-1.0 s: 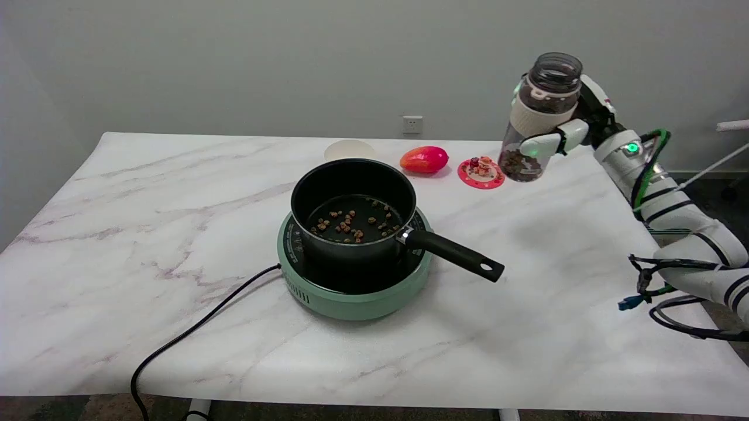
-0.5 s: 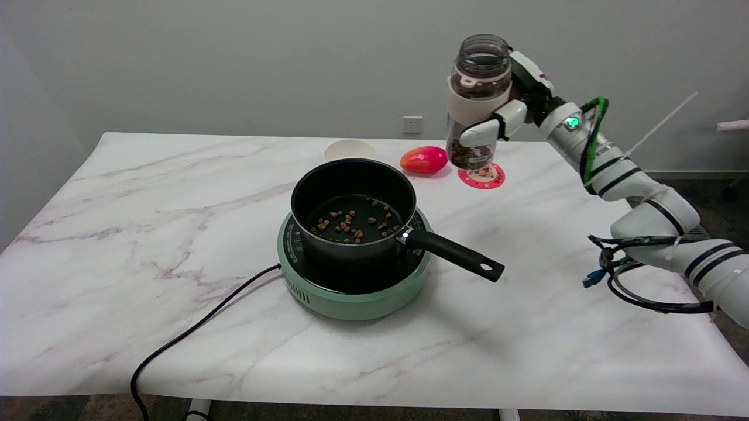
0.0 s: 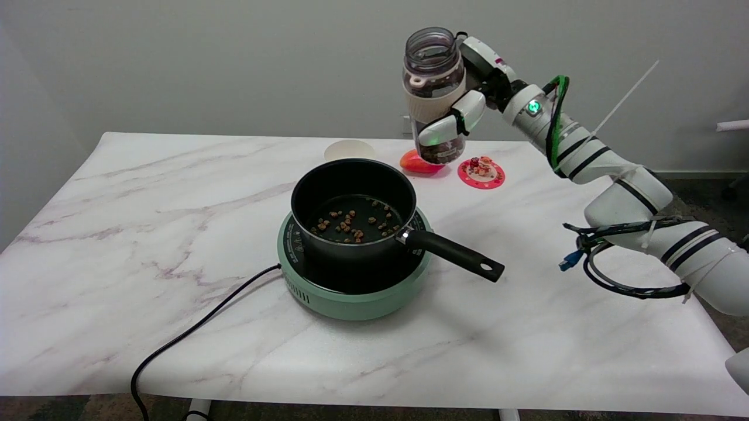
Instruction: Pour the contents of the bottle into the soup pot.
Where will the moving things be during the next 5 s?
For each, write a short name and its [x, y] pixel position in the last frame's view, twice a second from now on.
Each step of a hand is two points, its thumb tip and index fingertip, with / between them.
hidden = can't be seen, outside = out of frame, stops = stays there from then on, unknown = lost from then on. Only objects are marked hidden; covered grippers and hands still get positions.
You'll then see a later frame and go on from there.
clear bottle with beige sleeve: [437, 97] [424, 105] [419, 114] [413, 126] [415, 127] [418, 126] [419, 116] [418, 101] [418, 85] stops
white five-fingered robot hand: [423, 139]/[417, 72] [411, 153]/[403, 72] [411, 165]/[391, 80] [415, 179]/[381, 94] [421, 178]/[378, 103] [427, 175]/[377, 110] [427, 163]/[374, 107] [423, 146]/[370, 99] [419, 130]/[366, 91] stops

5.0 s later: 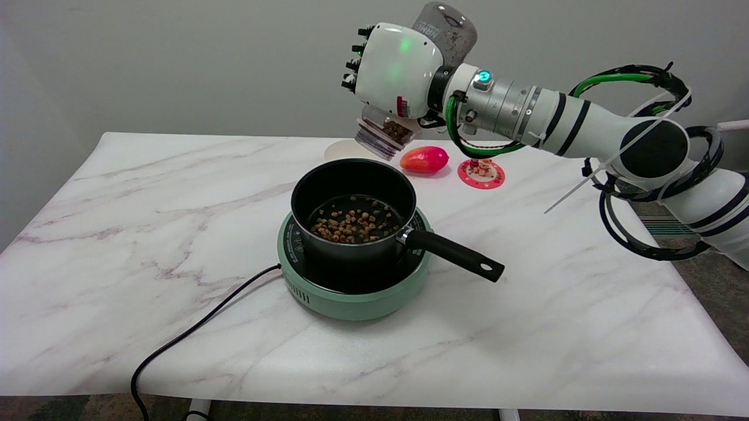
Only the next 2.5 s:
clear bottle with beige sleeve: [417, 81] [417, 87] [419, 84] [418, 70] [411, 67] [405, 75]
white five-fingered robot hand: [417, 125]/[364, 91] [417, 130]/[366, 99] [418, 127]/[366, 97] [415, 115]/[362, 84] [408, 112]/[350, 81] [404, 120]/[346, 89]

